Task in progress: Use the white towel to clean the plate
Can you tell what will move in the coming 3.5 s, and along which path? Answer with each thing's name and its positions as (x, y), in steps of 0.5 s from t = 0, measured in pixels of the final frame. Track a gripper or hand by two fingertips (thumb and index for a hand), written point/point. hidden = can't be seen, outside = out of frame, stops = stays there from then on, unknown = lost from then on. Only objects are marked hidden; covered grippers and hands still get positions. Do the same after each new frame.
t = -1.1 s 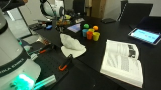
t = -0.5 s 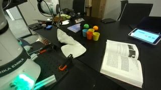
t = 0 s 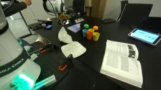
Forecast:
human hand: (30, 1)/(31, 3) (21, 3)/(22, 5) (20, 5)/(22, 7) (20, 5)/(22, 7) (20, 5)/(22, 6) outside outside (10, 2)/(13, 4)
gripper: (63, 27)/(63, 27) (71, 27)/(70, 27) (69, 33)/(68, 33) (68, 35)/(66, 35) (68, 35)/(66, 35) (69, 34)/(63, 33) (70, 27)/(62, 27) (79, 24)/(72, 25)

